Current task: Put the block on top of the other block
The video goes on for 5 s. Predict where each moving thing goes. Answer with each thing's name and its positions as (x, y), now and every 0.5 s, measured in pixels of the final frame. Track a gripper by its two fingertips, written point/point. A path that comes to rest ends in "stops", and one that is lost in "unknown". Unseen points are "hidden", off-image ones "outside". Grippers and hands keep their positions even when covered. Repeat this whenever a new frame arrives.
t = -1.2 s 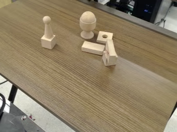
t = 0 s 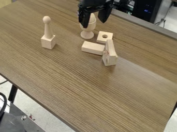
flat rectangular wooden block: (93, 48) (93, 48) (93, 48) (93, 48) (93, 48) (94, 48) (93, 47) (96, 26) (106, 13) (113, 17) (112, 28)
black robot gripper: (85, 28)/(103, 22) (89, 35)/(103, 27) (92, 43)/(103, 31) (88, 51)/(99, 40) (87, 52)/(97, 43) (87, 52)/(96, 43) (86, 50)/(93, 42) (88, 28)/(98, 22) (97, 14)/(110, 9) (103, 18)/(118, 14) (102, 28)/(119, 26)

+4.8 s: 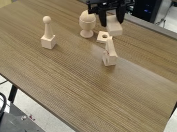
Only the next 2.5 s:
flat rectangular wooden block: (114, 25) (109, 31) (108, 34) (109, 36) (109, 39) (110, 42)
black robot gripper: (104, 26)/(121, 23) (99, 32)/(116, 30) (98, 34)/(115, 32) (99, 37)/(116, 35) (100, 39)/(117, 38) (102, 42)/(118, 41)

